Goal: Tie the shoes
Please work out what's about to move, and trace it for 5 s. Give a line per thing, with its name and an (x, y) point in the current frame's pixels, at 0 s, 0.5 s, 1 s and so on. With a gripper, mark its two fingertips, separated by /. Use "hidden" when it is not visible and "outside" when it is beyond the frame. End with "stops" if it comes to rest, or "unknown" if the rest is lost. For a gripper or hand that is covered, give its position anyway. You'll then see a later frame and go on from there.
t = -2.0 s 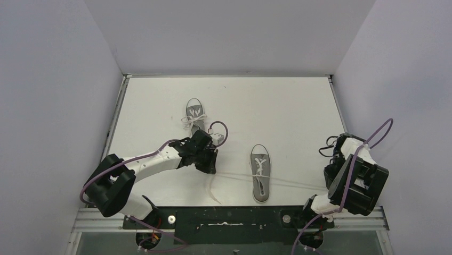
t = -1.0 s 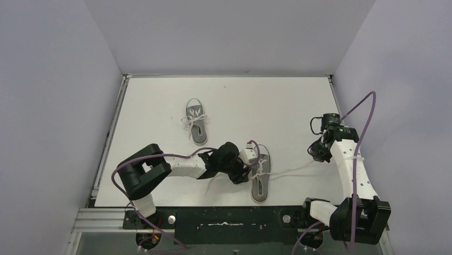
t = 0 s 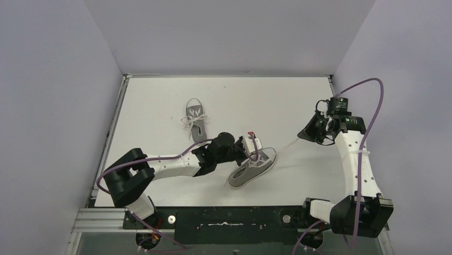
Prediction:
grey sneaker with white laces: (252, 168) (260, 171) (258, 176) stops
robot's left gripper: (256, 151)/(256, 152) (258, 164)/(258, 165) (252, 165)/(252, 166) (252, 170)/(252, 171) (255, 169)/(255, 170) (253, 173)/(253, 174) (253, 171)/(253, 172) stops
robot's right gripper: (299, 135)/(300, 136) (270, 122)/(271, 123) (259, 124)/(260, 124) (262, 124)/(263, 125) (235, 143)/(236, 144) (220, 164)/(230, 167) (255, 156)/(272, 156) (246, 184)/(254, 170) (230, 192)/(229, 177) (229, 189)/(225, 176) (227, 186)/(223, 176)

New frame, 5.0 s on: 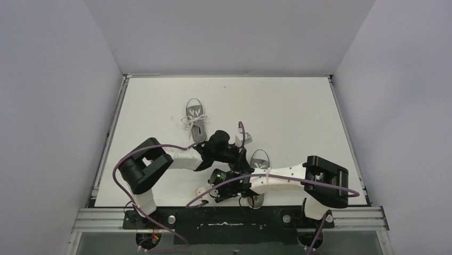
robot's left gripper: (251, 169)/(252, 170) (248, 167)/(248, 167) (248, 167)/(248, 167) (249, 172)/(249, 172) (249, 173)/(249, 174) (248, 174)/(248, 174) (247, 174)/(248, 175) (246, 184)/(246, 184) (239, 173)/(243, 182) (249, 170)/(253, 173) (255, 174)/(257, 176)
robot's right gripper: (226, 186)/(224, 178) (229, 192)/(229, 190) (237, 183)/(238, 181) (269, 183)/(270, 184) (265, 188)/(278, 190) (247, 180)/(260, 178) (254, 188)/(259, 187) (258, 187)/(260, 187) stops

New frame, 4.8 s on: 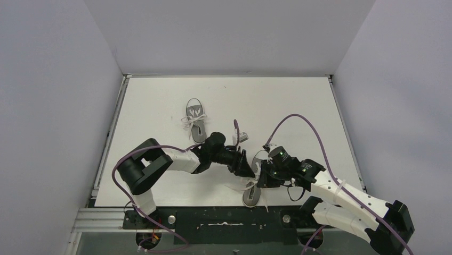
robot's right gripper: (257, 185)/(260, 185) (257, 184)/(259, 184) (257, 184)/(259, 184) (256, 183)/(258, 183) (254, 181)/(256, 181) (254, 181)/(260, 180) (252, 172)/(258, 172) (249, 173)/(255, 172) (249, 173)/(254, 173) (249, 175)/(252, 175) (253, 175)/(254, 175)

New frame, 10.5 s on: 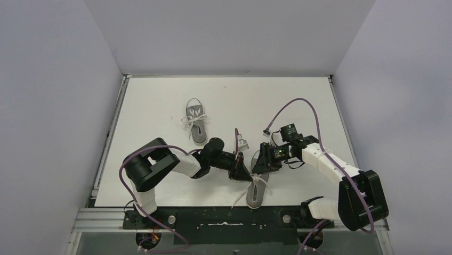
robot's right gripper: (253, 172)/(257, 172) (252, 173)/(255, 174) (252, 173)/(253, 173) (246, 176)/(248, 177) (260, 167)/(264, 168) (259, 172)/(261, 172) (255, 172)/(257, 173) (257, 172)/(259, 172) (255, 174)/(257, 175) stops

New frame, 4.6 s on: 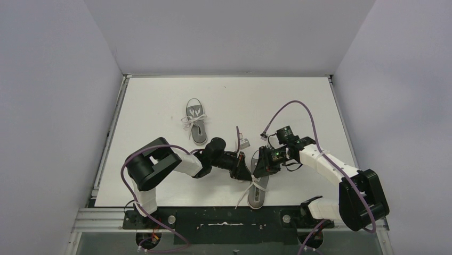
robot's left gripper: (254, 179)/(254, 180) (254, 179)/(255, 179) (254, 179)/(254, 180) (251, 177)/(252, 179) (250, 177)/(251, 177) (253, 183)/(253, 184) (251, 180)/(252, 180) (251, 180)/(252, 180) (253, 185)/(253, 185) (248, 168)/(250, 172) (251, 171)/(253, 173)
robot's right gripper: (253, 176)/(255, 176) (251, 177)/(254, 177) (252, 178)/(253, 178) (256, 177)/(258, 177) (261, 175)/(263, 175) (263, 171)/(266, 172) (255, 185)/(262, 184) (260, 192)/(262, 192) (257, 187)/(258, 187) (256, 188)/(262, 187) (258, 191)/(262, 191)

